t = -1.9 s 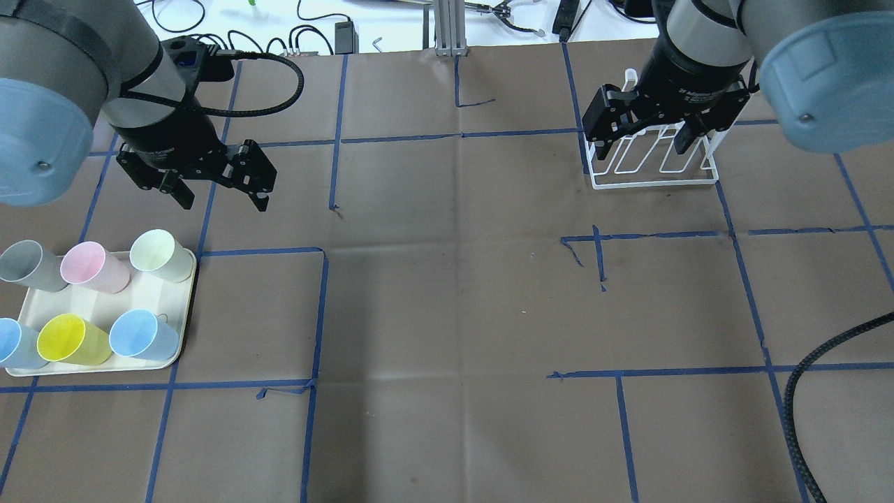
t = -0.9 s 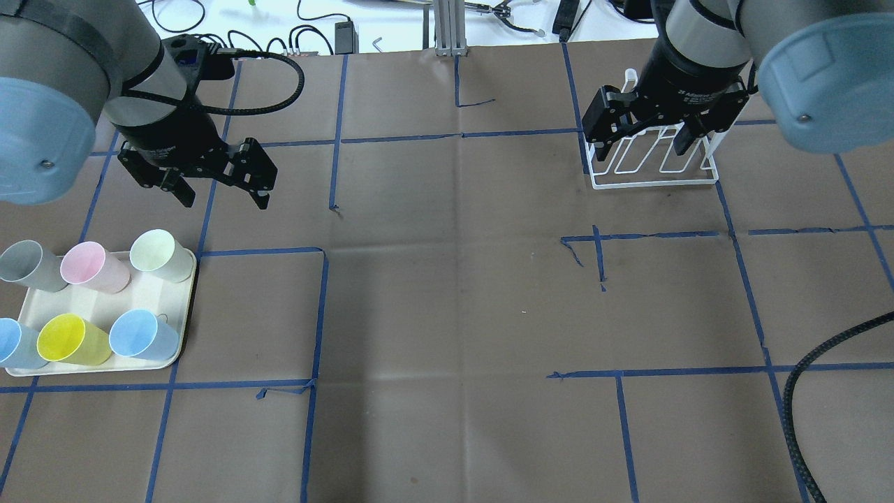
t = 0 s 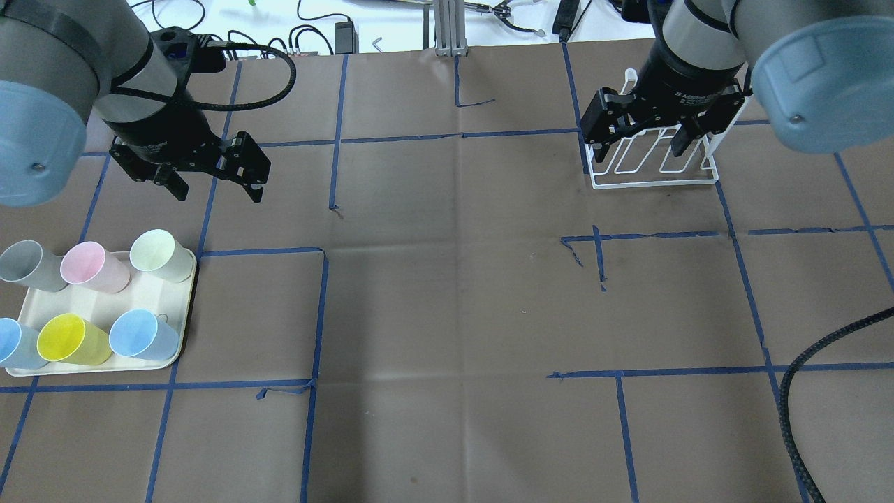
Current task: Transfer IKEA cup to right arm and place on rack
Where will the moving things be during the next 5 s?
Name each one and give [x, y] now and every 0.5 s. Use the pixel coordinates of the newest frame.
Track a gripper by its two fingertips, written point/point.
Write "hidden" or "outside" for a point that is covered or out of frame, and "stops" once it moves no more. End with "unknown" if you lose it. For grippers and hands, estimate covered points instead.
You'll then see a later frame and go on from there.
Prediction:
robot's left gripper: [188, 195]/[256, 196] [128, 188]/[195, 189] [64, 194]/[128, 197] [63, 195]/[124, 199] [89, 207]/[145, 207] [115, 230]/[168, 228] [138, 244]/[189, 242] [148, 254]/[198, 253] [151, 256]/[195, 255] [173, 261]/[179, 261] [169, 260]/[170, 260]
robot's right gripper: [599, 157]/[670, 152] [597, 159]/[667, 154] [597, 159]/[666, 154] [597, 158]/[667, 154] [597, 162]/[667, 158] [598, 161]/[668, 156] [598, 158]/[668, 154] [598, 158]/[669, 154] [593, 158]/[663, 155] [566, 132]/[630, 140] [517, 119]/[575, 142]

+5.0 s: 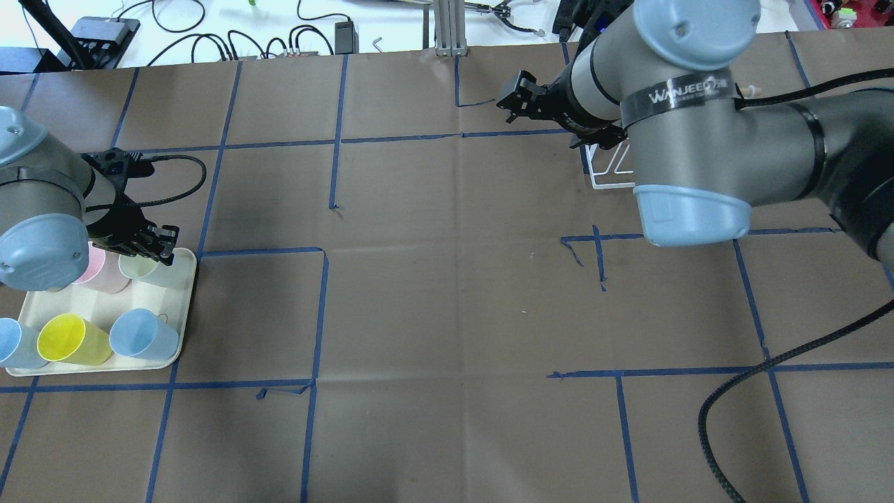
pale whitish-green cup: [151, 263] [132, 228] [136, 190] [204, 146] [272, 107] [325, 86] [364, 137] [382, 170] stops
robot's left gripper: [168, 259]/[169, 259] [141, 231]/[143, 231] [144, 180]/[146, 181] [222, 135]/[223, 135] [281, 98]/[282, 99] [335, 102]/[336, 103] [372, 167]/[372, 168] [386, 200]/[387, 202] stops
robot's right gripper: [513, 117]/[570, 141] [474, 94]/[520, 134] [465, 96]/[501, 145] [472, 86]/[496, 142] [467, 90]/[481, 151] [458, 91]/[466, 154] [464, 99]/[468, 162] [460, 124]/[465, 185] [447, 143]/[454, 203] [418, 130]/[423, 195] [408, 138]/[415, 202]

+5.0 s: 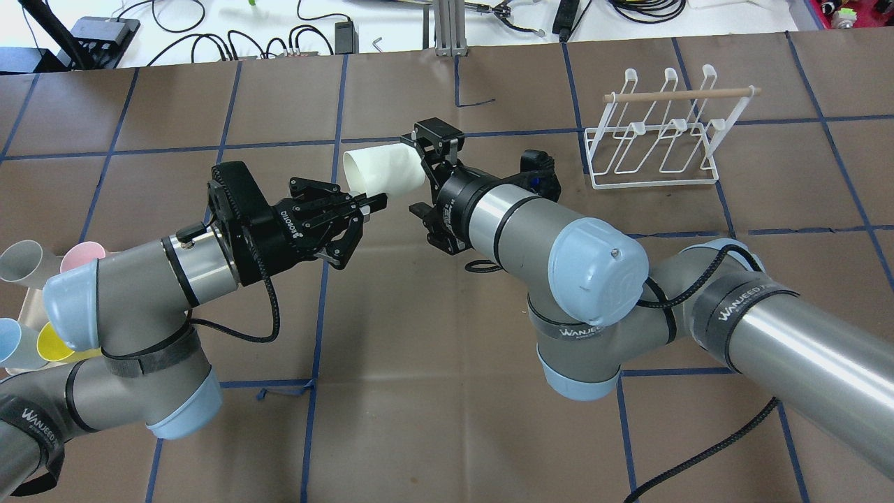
pale whitish-green cup: [383, 170] [383, 170] [383, 170] [383, 170] [383, 171] [384, 172] [384, 173] [408, 141] [449, 99] [525, 46] [606, 38]
robot's left gripper: [386, 196]/[387, 197] [386, 196]/[387, 197] [386, 196]/[387, 197] [386, 196]/[387, 197] [386, 196]/[387, 197] [384, 192]/[387, 195] [362, 170]/[390, 200] [307, 153]/[348, 183] [232, 134]/[280, 140] [219, 151]/[272, 149] [204, 200]/[264, 195]
robot's right gripper: [408, 138]/[414, 202] [399, 133]/[406, 197] [389, 134]/[397, 198] [385, 136]/[392, 199] [383, 139]/[391, 196] [382, 144]/[389, 190] [383, 143]/[390, 189] [403, 113]/[408, 159] [466, 48]/[474, 92] [528, 10]/[548, 45] outside/[640, 21]

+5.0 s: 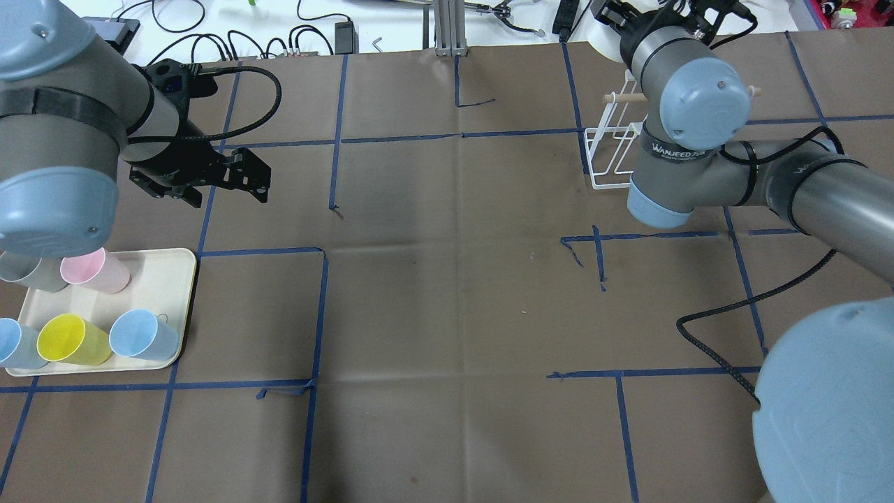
pale whitish-green cup: [612, 38] [630, 39] [629, 56] [628, 74] [627, 87] [625, 90] [624, 92] hidden [624, 92] stops
light blue cup: [144, 335] [144, 335] [144, 335] [144, 335] [144, 335] [144, 335] [144, 335] [144, 335] [144, 335] [143, 335] [128, 324]
robot's left gripper: [203, 201]/[263, 196] [190, 203]/[260, 196] [171, 210]/[245, 204] [87, 270]/[159, 266] [43, 320]/[110, 319] [65, 323]/[126, 320] [102, 330]/[159, 325] [132, 326]/[185, 325] [128, 332]/[182, 333] [137, 338]/[177, 338] [155, 337]/[156, 337]
robot's right gripper: outside/[642, 20] outside/[663, 3] [626, 16]/[664, 24] [621, 40]/[658, 48] [616, 43]/[667, 51] [615, 22]/[668, 30] outside outside outside outside/[504, 50] outside/[495, 63]

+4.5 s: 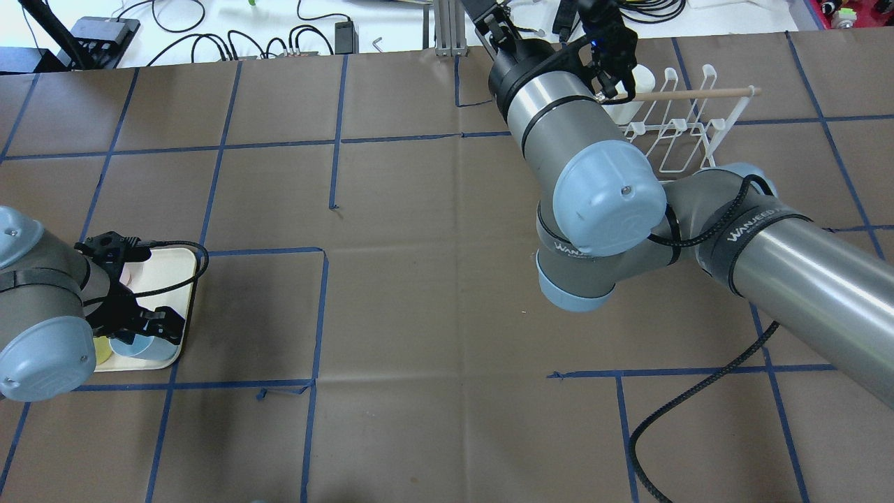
light blue cup: [144, 335] [129, 325] [114, 315] [123, 264] [180, 189] [279, 121] [342, 61] [377, 53] [378, 69] [379, 82] [381, 90]
robot's left gripper: [136, 338]/[178, 338] [154, 338]/[158, 338] [135, 321]/[136, 321] [123, 259]/[124, 259] [199, 176]/[200, 176] [295, 112]/[296, 112] [351, 61]/[352, 62] [390, 66]/[391, 66] [386, 90]/[386, 91] [379, 98]/[379, 99] [382, 111]/[383, 112]
robot's right gripper: outside/[505, 48] outside/[495, 62] [485, 2]/[494, 70] outside/[494, 51] outside/[494, 51] outside/[494, 52] outside/[493, 55] outside/[492, 64] [474, 20]/[486, 84] [445, 54]/[460, 118] [411, 59]/[427, 125]

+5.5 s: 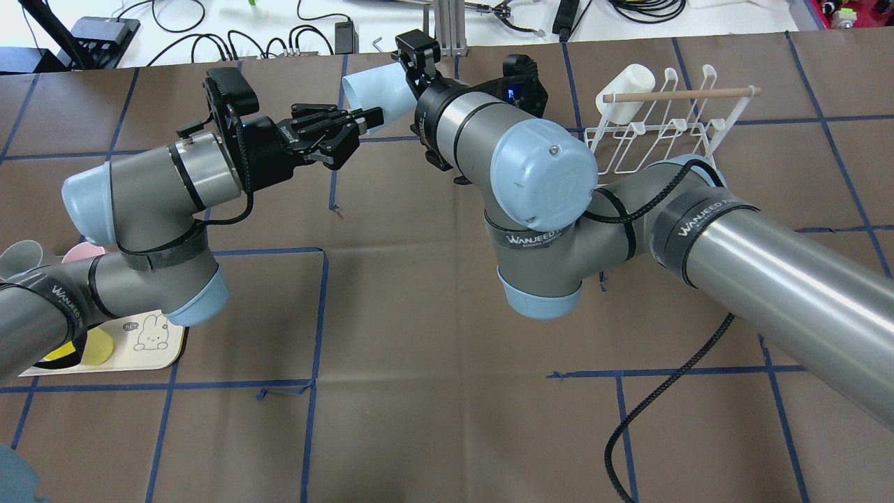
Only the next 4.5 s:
light blue cup: [383, 94] [383, 94] [383, 94] [383, 93] [383, 92] [383, 92] [383, 92] [409, 74] [494, 23] [585, 10]
robot's left gripper: [382, 112]/[383, 112] [382, 111]/[382, 111] [382, 110]/[382, 111] [381, 110]/[382, 111] [380, 107]/[381, 108] [373, 101]/[383, 110] [331, 88]/[363, 112] [279, 80]/[314, 95] [263, 100]/[306, 99] [264, 154]/[316, 150]
robot's right gripper: [400, 56]/[416, 122] [387, 56]/[403, 121] [386, 59]/[402, 123] [386, 62]/[400, 120] [386, 65]/[398, 112] [386, 65]/[398, 112] [386, 64]/[398, 111] [431, 31]/[438, 79] outside/[532, 33] outside/[634, 3]

